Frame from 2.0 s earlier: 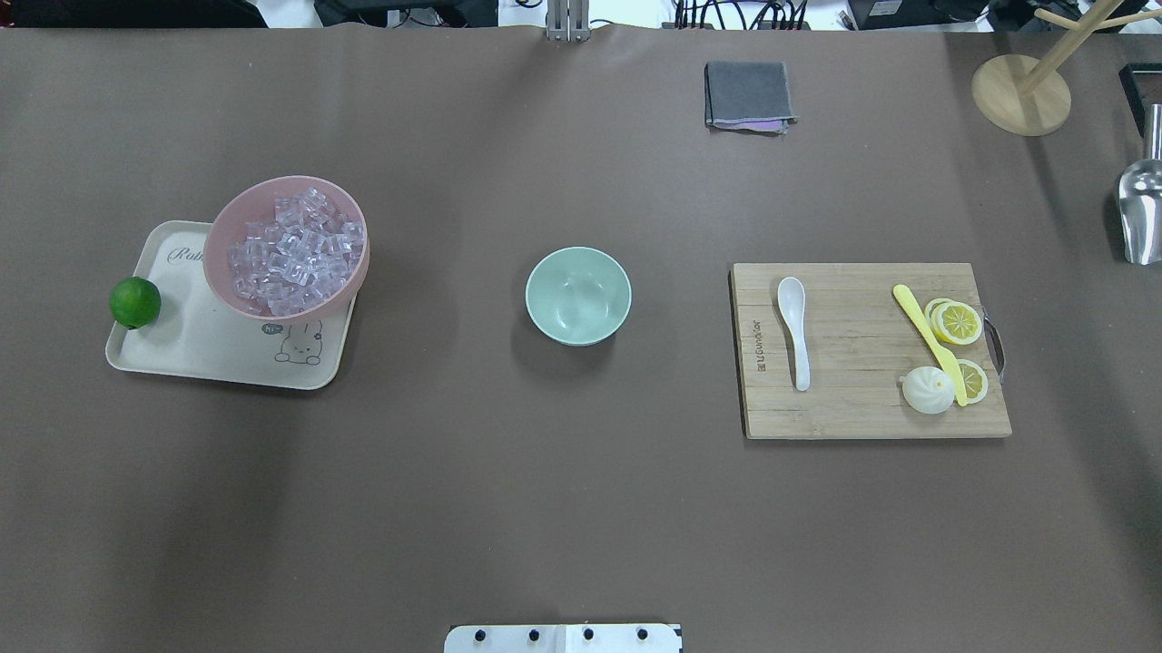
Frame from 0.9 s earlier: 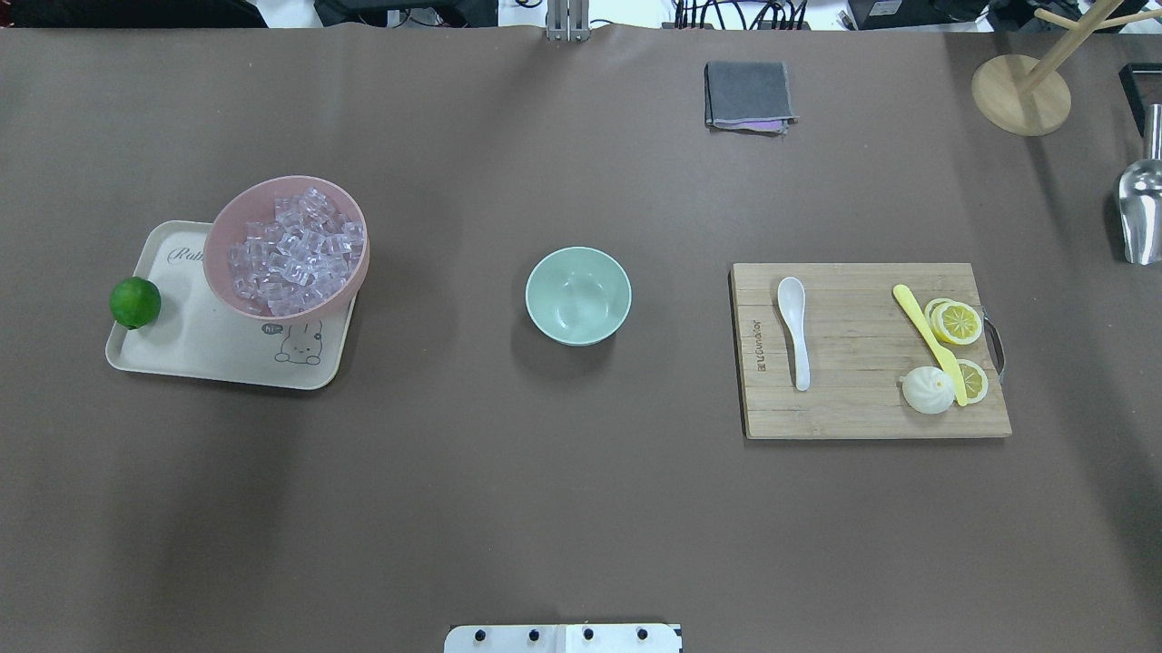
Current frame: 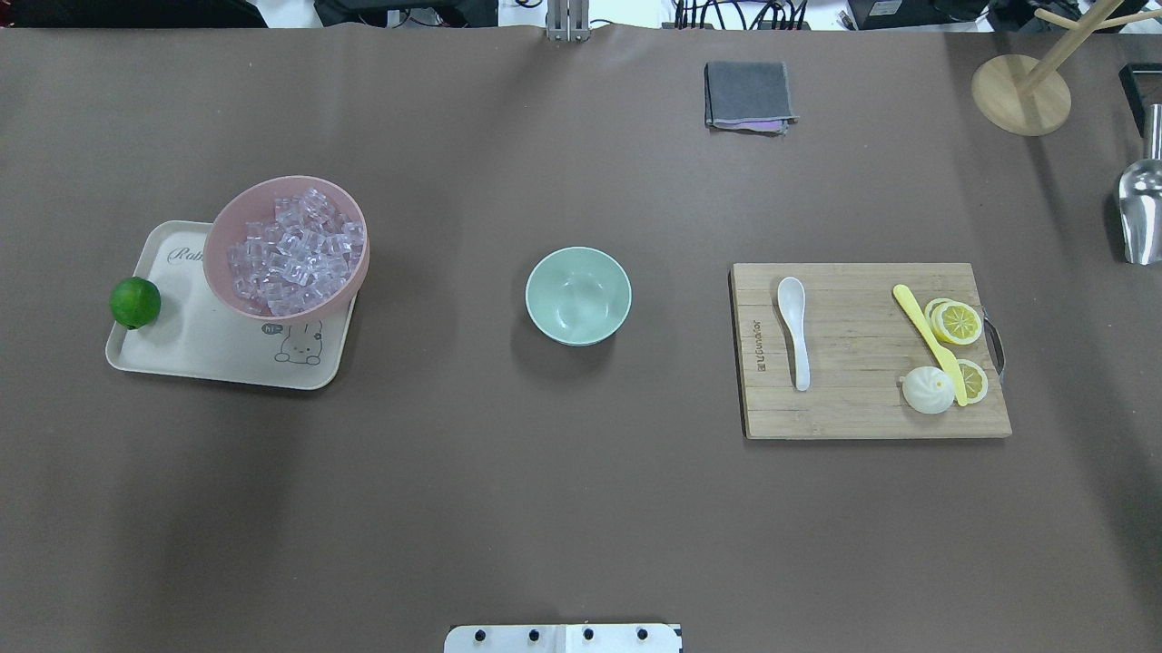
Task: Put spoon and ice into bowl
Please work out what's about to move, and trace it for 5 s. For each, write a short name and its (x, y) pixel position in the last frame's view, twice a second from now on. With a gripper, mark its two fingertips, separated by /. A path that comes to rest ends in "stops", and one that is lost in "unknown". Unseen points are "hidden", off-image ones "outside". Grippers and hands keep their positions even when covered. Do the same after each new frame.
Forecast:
robot's left gripper: outside outside outside outside outside/(4, 109) (83, 119)/(158, 125) (207, 185)/(278, 191) (241, 207)/(303, 215) (267, 231)/(317, 240) (273, 237)/(319, 245) (272, 240)/(312, 247)
robot's right gripper: outside outside outside outside outside outside (1134, 205)/outside (1045, 213)/(1110, 219) (967, 220)/(1036, 226) (936, 225)/(1005, 232) (896, 228)/(965, 236)

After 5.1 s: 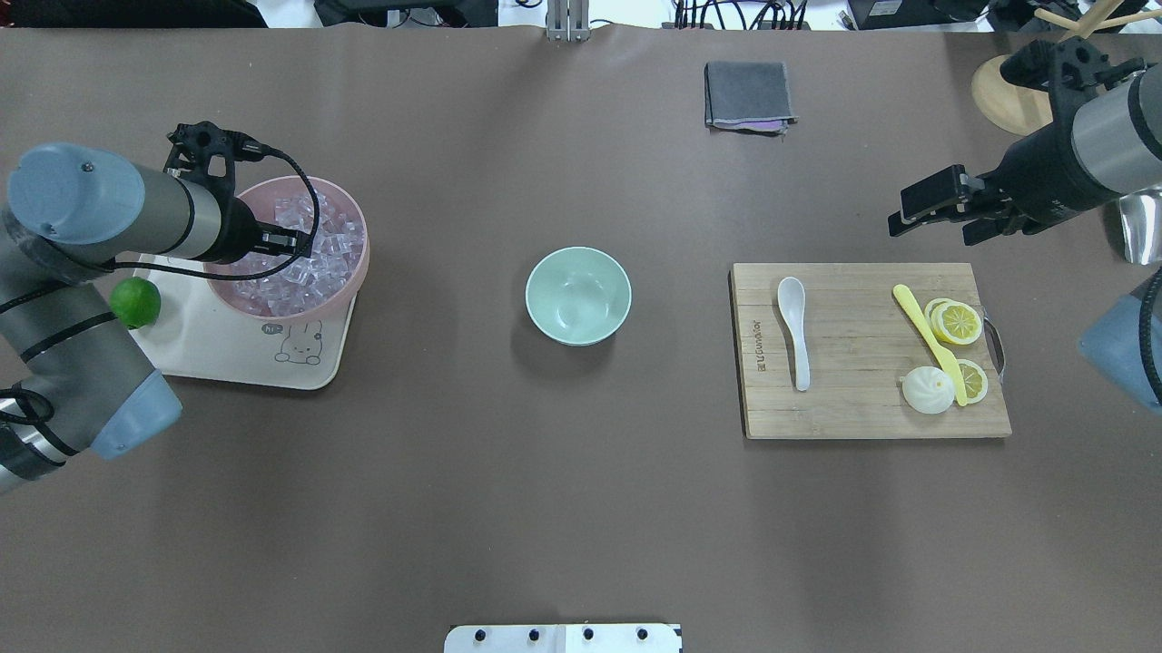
clear ice cube: (301, 245) (301, 245) (300, 241) (298, 236) (308, 199) (339, 172) (378, 163) (398, 173) (429, 192) (449, 205) (470, 218)
robot's left gripper: (271, 241)/(310, 248) (276, 243)/(309, 248) (285, 244)/(302, 247) (287, 230)/(303, 233) (284, 199)/(300, 201) (325, 170)/(341, 171) (368, 161)/(384, 161) (386, 169)/(402, 169) (416, 190)/(433, 190) (442, 204)/(459, 204) (454, 215)/(471, 216)
robot's right gripper: (893, 229)/(963, 237) (892, 229)/(962, 237) (893, 228)/(963, 236) (895, 229)/(964, 238) (878, 249)/(948, 257) (821, 309)/(889, 310) (792, 340)/(854, 336) (776, 337)/(832, 332) (775, 334)/(821, 329) (776, 342)/(821, 337) (784, 347)/(812, 343)

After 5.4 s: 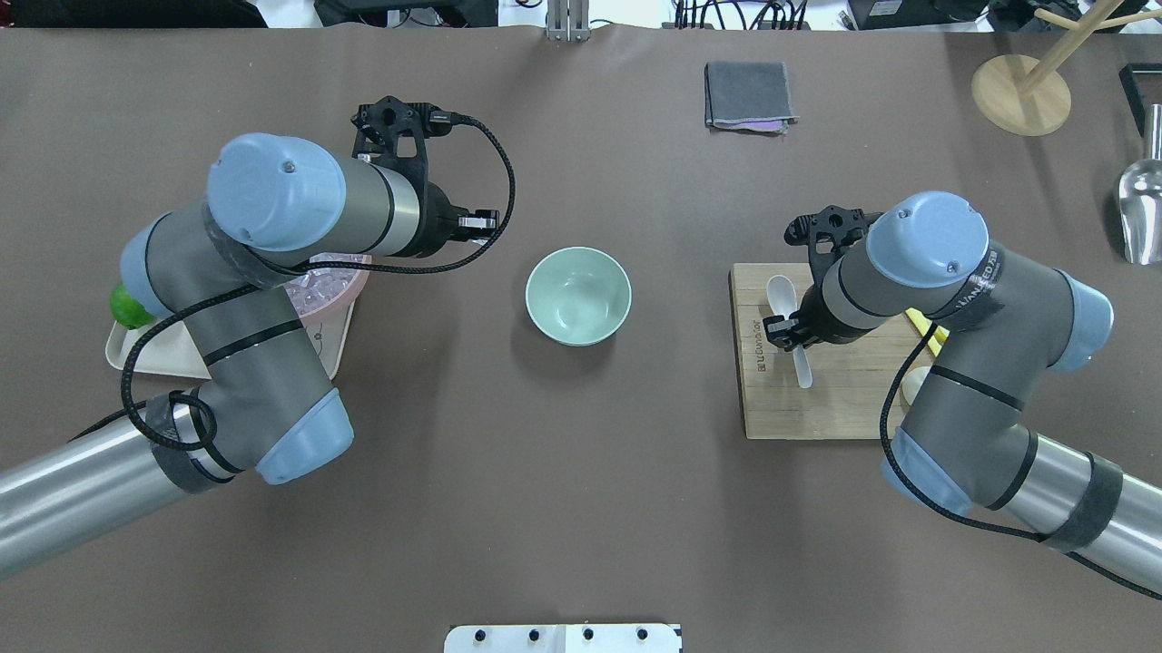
white spoon: (788, 325) (783, 288) (765, 265) (733, 255) (673, 271) (612, 300) (591, 301) (585, 301) stops
clear ice cube: (488, 229) (552, 257) (587, 277) (585, 310) (580, 318) stops
robot's left gripper: (472, 228)/(489, 229) (523, 251)/(540, 252) (560, 274)/(577, 274) (537, 263)/(594, 262) (364, 163)/(440, 175) (102, 51)/(185, 76) outside/(41, 39) outside/(33, 44) outside/(30, 47) outside outside
robot's right gripper: (790, 343)/(801, 341) (784, 309)/(796, 308) (766, 285)/(778, 284) (740, 276)/(752, 275) (672, 283)/(684, 282) (615, 320)/(627, 318) (594, 316)/(606, 314) (587, 310)/(600, 308) (561, 286)/(629, 277) (674, 193)/(749, 184) (910, 132)/(978, 116)

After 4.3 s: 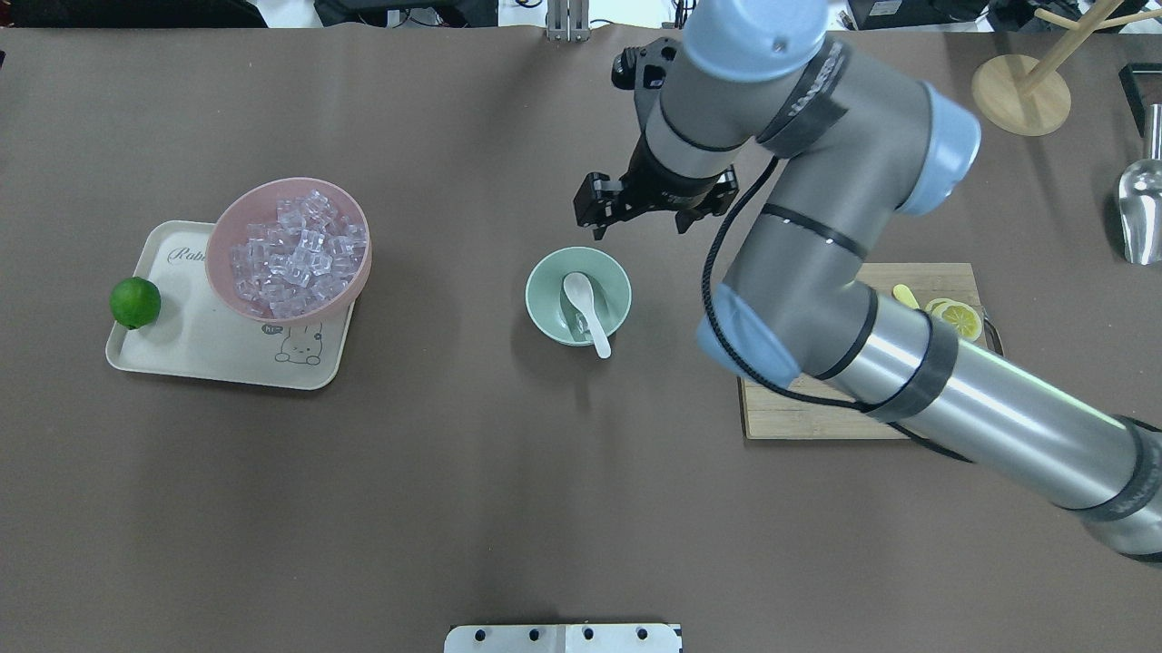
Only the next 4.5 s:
robot's right gripper: (602, 235)/(678, 228) (820, 144)/(889, 130) (970, 131)/(1041, 114) (1103, 168)/outside outside outside outside outside stops

